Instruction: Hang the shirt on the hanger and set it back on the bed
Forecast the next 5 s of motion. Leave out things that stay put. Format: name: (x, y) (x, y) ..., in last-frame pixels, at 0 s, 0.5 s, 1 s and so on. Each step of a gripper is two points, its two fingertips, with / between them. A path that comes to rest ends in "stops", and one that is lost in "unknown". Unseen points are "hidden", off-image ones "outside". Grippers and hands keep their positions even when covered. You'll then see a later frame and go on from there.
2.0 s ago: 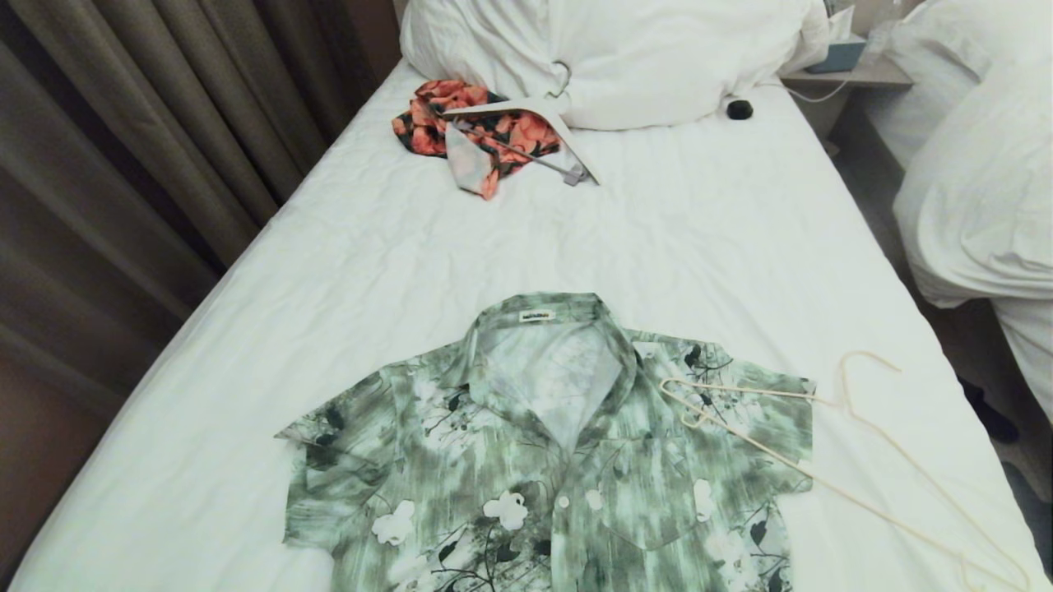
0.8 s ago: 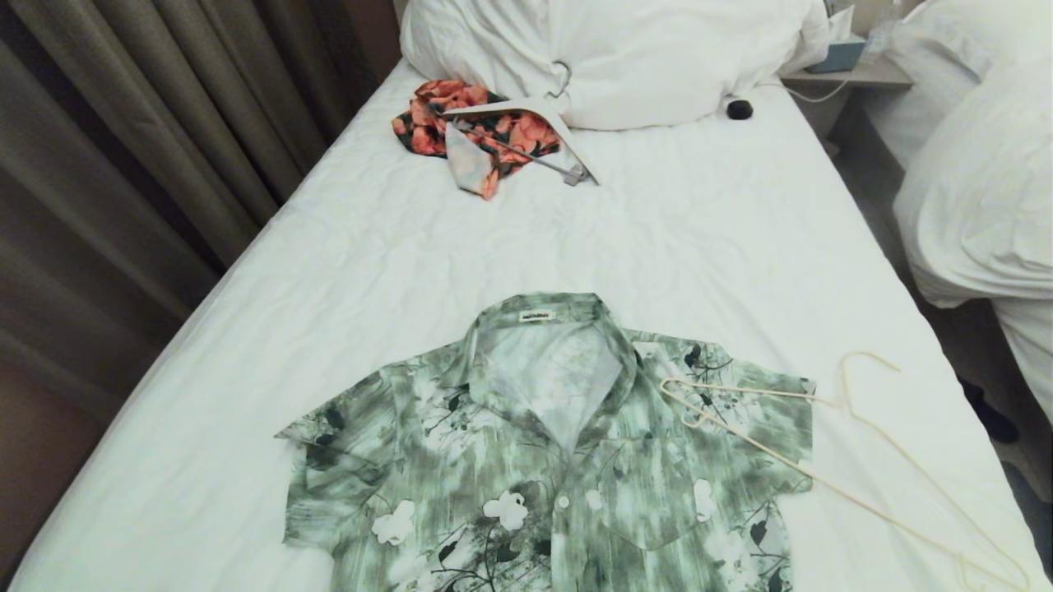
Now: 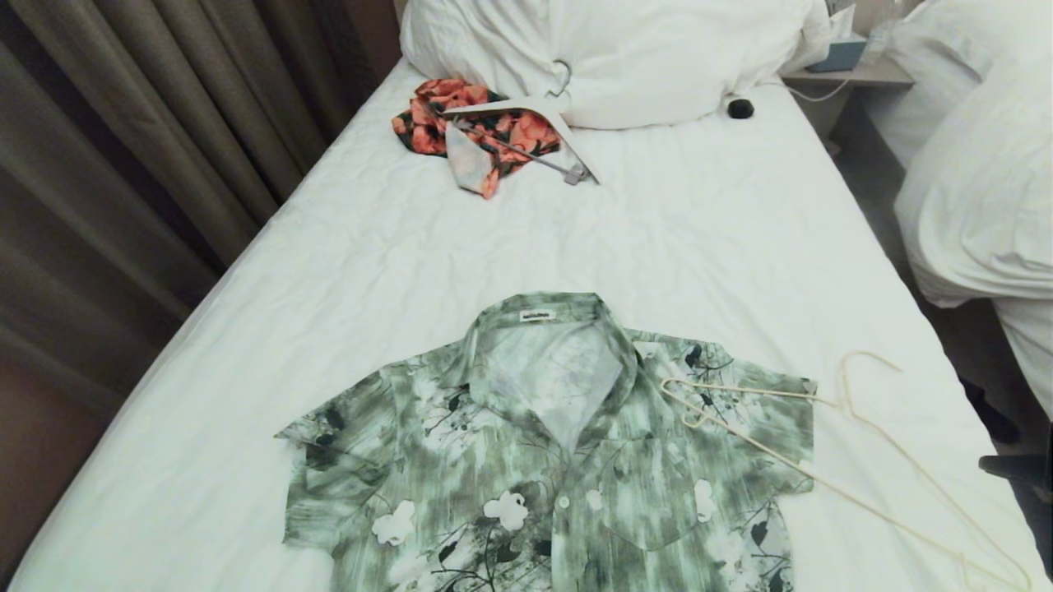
cream wire hanger: (862, 457) (862, 457) (862, 457) (862, 457) (862, 457) (859, 457) (856, 458) (853, 460) (863, 455) (884, 445) (854, 413)
robot's right gripper: (975, 458)/(977, 459) (974, 451)/(975, 452) (949, 456)/(950, 457) (909, 449)/(910, 449) (900, 446)/(901, 449) (858, 441)/(854, 442) (829, 451)/(823, 449) (827, 457)/(824, 456) (852, 452)/(852, 452) (879, 445)/(879, 444) (855, 420)/(854, 418)

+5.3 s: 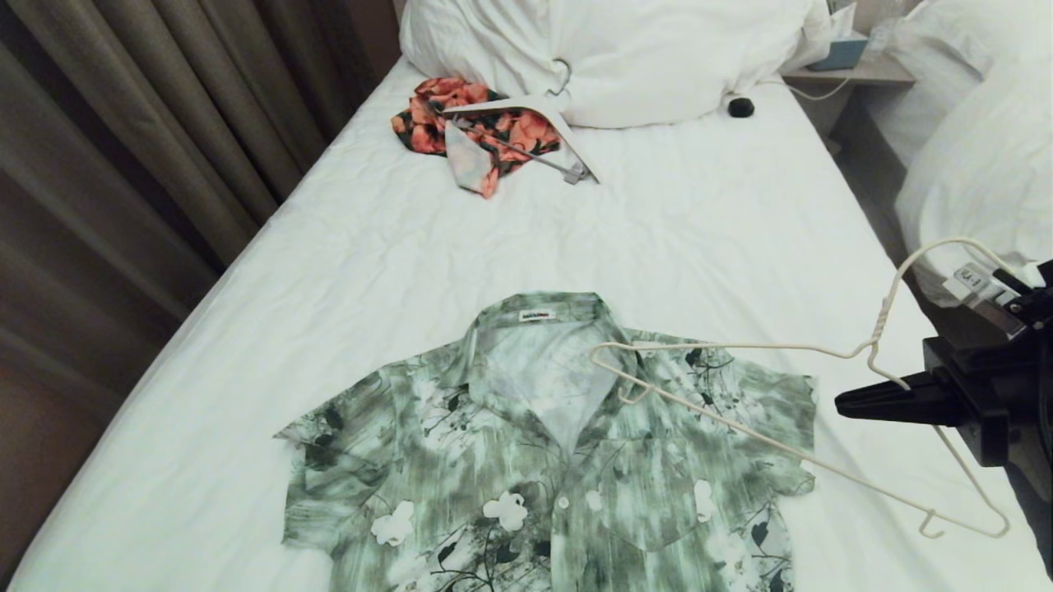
cream wire hanger: (833, 391) (842, 377) (836, 365) (828, 362) (821, 361) (818, 363) (815, 365) (812, 366) (810, 367) (793, 372) (761, 379)
robot's left gripper: outside outside (133, 545)/(135, 546) (363, 448)/(364, 448) (471, 395)/(496, 399) (461, 395)/(505, 402) (450, 401)/(502, 409) (462, 392)/(516, 400) (484, 391)/(512, 395) (495, 372)/(496, 372) (489, 348)/(490, 348)
robot's right gripper: (832, 402)/(831, 399) (848, 393)/(846, 389) (840, 383)/(839, 379) (831, 377)/(830, 374) (820, 376)/(819, 373) (817, 373)/(816, 370) (814, 376)/(813, 373) (812, 376)/(811, 373) (810, 377)/(809, 374) (794, 384)/(793, 381) (767, 394)/(766, 391)

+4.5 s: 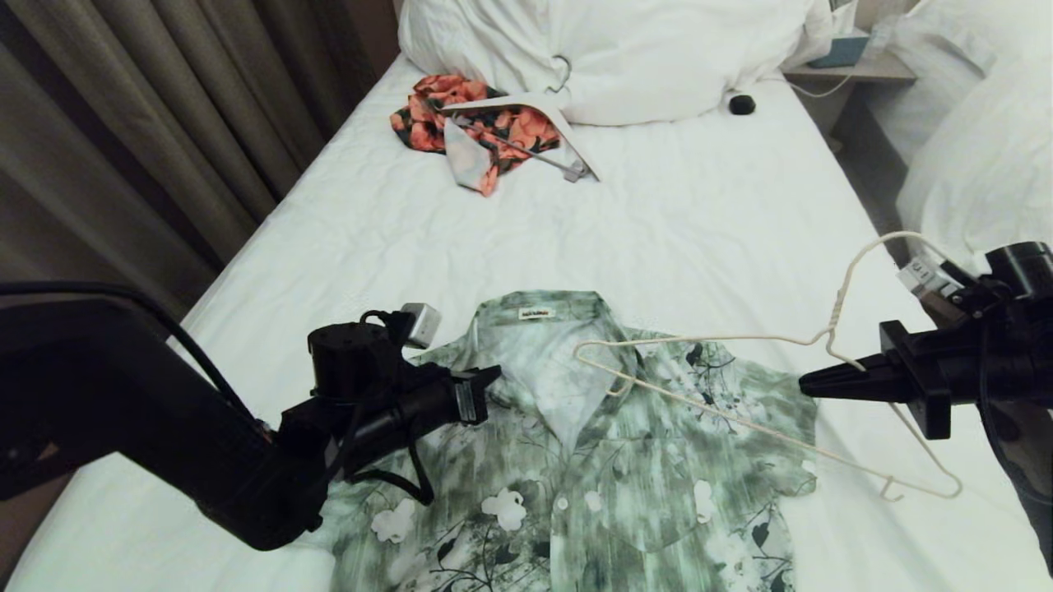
green floral shirt: (555, 465) (556, 463) (562, 461) (576, 460) (607, 460) (620, 462) (619, 460) (615, 458) (610, 457) stops
cream wire hanger: (795, 372) (763, 379) (717, 366) (671, 359) (701, 366) (726, 373) (722, 371) (711, 365) (701, 358) (695, 351) (697, 346)
robot's left gripper: (495, 373)/(496, 373) (489, 350)/(490, 350) (509, 327)/(510, 327) (594, 314)/(595, 314) (740, 415)/(742, 416) (801, 484)/(804, 486) (729, 442)/(815, 486) (707, 408)/(821, 465) (731, 413)/(871, 490) (744, 504)/outside (699, 502)/(777, 564)
robot's right gripper: (796, 383)/(795, 380) (769, 394)/(769, 391) (727, 380)/(726, 377) (673, 382)/(672, 379) (700, 398)/(699, 395) (727, 414)/(725, 409) (730, 393)/(729, 388) (726, 390)/(724, 386) (708, 397)/(707, 393) (704, 377)/(702, 373) (710, 372)/(708, 368)

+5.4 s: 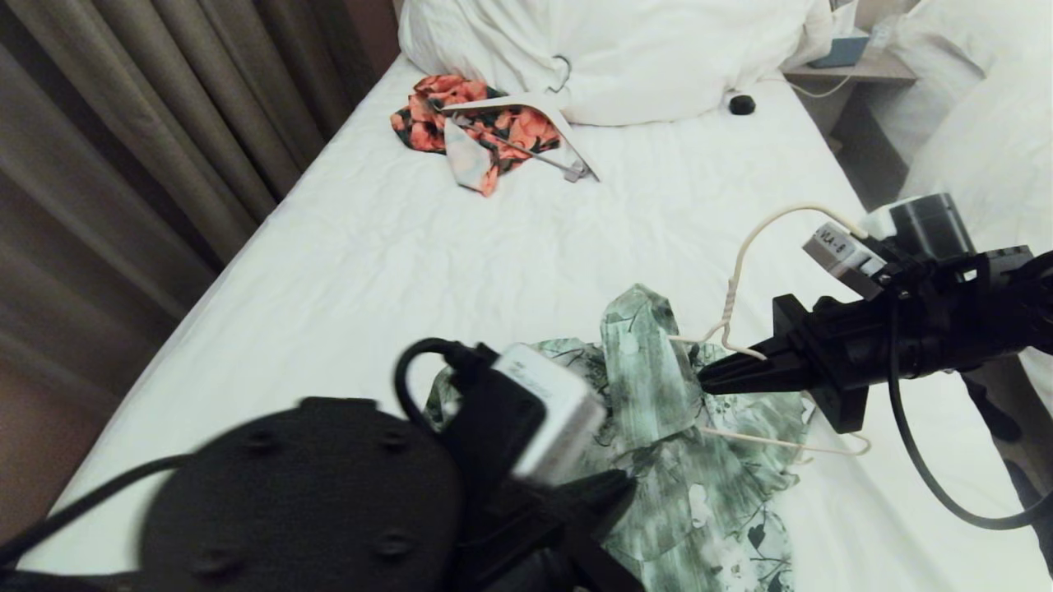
green floral shirt: (609, 454) (588, 460) (569, 470) (573, 471) (578, 474) (581, 476) (582, 474) (584, 471) (587, 465) (583, 454) (570, 439)
cream wire hanger: (684, 350) (645, 355) (612, 377) (612, 380) (612, 385) (611, 390) (608, 381) (605, 372) (583, 345) (560, 298) (553, 251)
robot's left gripper: (622, 482)/(625, 484) (371, 450)/(383, 462) (359, 374)/(425, 443) (458, 331)/(553, 403) (489, 365)/(573, 440) (537, 401)/(551, 414) (537, 403)/(550, 415) (537, 404)/(548, 415) (547, 362)/(555, 368) (549, 328)/(555, 331) (551, 273)/(558, 275)
robot's right gripper: (695, 381)/(693, 377) (657, 395)/(655, 391) (631, 423)/(628, 417) (629, 428)/(627, 422) (635, 429)/(632, 423) (637, 426)/(635, 421) (636, 413)/(634, 408) (648, 443)/(623, 378) (693, 365)/(702, 307) (815, 153)/(829, 174) (833, 217)/(860, 236)

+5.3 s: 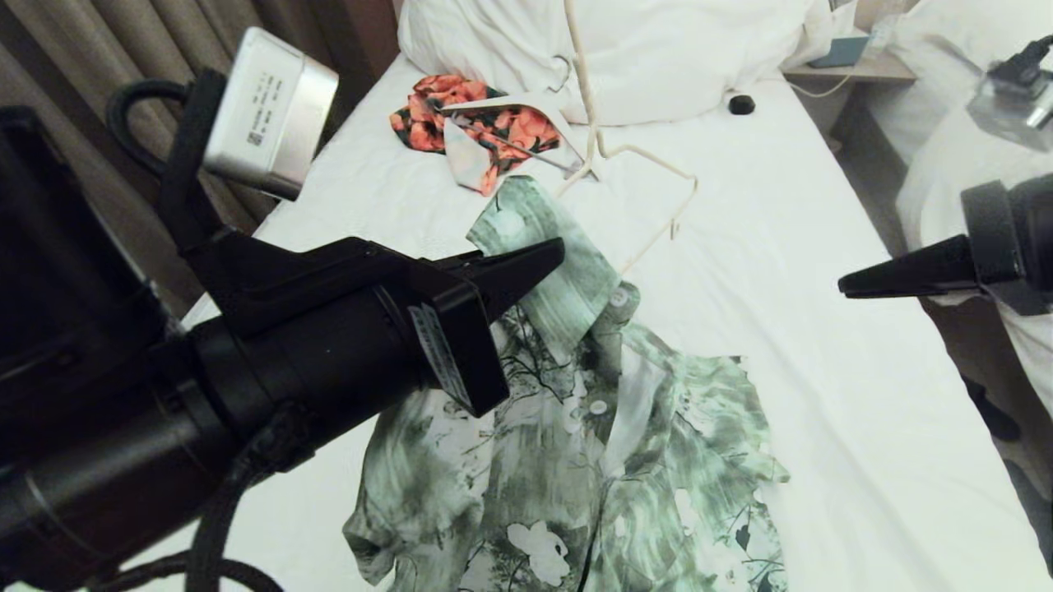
green floral shirt: (563, 431) (545, 416) (529, 407) (516, 397) (507, 390) (501, 384) (500, 382) (522, 394) (542, 409) (563, 414) (546, 405)
cream wire hanger: (550, 225) (550, 203) (542, 186) (528, 171) (518, 159) (511, 152) (510, 150) (530, 170) (547, 205) (558, 227) (546, 208)
robot's left gripper: (550, 250)/(557, 251) (551, 232)/(557, 233) (543, 222)/(550, 223) (526, 205)/(532, 205) (516, 193)/(522, 193) (507, 184)/(513, 183) (504, 180)/(510, 180) (526, 202)/(531, 201) (552, 232)/(558, 232) (560, 265)/(566, 265) (542, 230)/(548, 229)
robot's right gripper: (834, 280)/(840, 282) (722, 347)/(726, 348) (661, 381)/(707, 385) (607, 373)/(661, 367) (601, 403)/(657, 386) (576, 376)/(632, 358) (583, 363)/(607, 357) (646, 312)/(647, 313) (694, 286)/(695, 287) (716, 271)/(717, 271) (724, 267)/(725, 267)

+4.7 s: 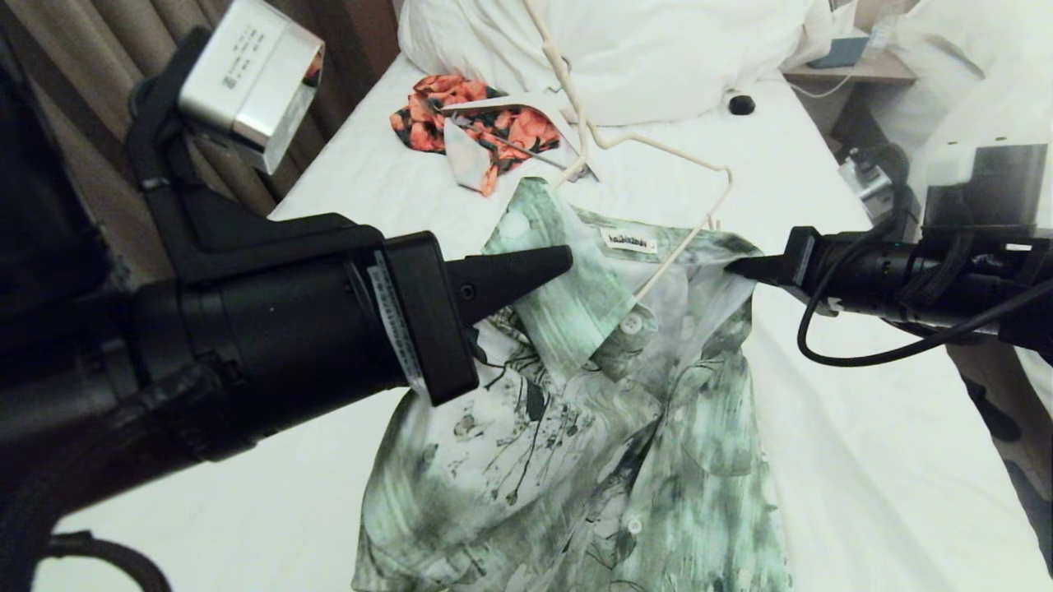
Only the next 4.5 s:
green floral shirt: (573, 411) (527, 400) (490, 391) (485, 402) (543, 426) (596, 437) (574, 431) (553, 423) (566, 420) (540, 416)
cream wire hanger: (559, 230) (539, 197) (526, 181) (529, 206) (574, 261) (604, 299) (580, 282) (563, 273) (571, 272) (554, 265)
robot's left gripper: (557, 261)/(563, 261) (532, 207)/(538, 205) (523, 185)/(529, 182) (528, 205)/(534, 202) (571, 262)/(578, 261) (606, 323)/(613, 324) (573, 285)/(580, 286) (540, 268)/(547, 268) (553, 284)/(560, 284) (526, 270)/(533, 271)
robot's right gripper: (726, 261)/(727, 262) (710, 278)/(710, 278) (674, 289)/(675, 290) (669, 282)/(670, 283) (691, 264)/(692, 264) (708, 253)/(709, 253) (710, 248)/(711, 248) (714, 231)/(715, 231) (711, 211)/(712, 212) (737, 214)/(737, 215)

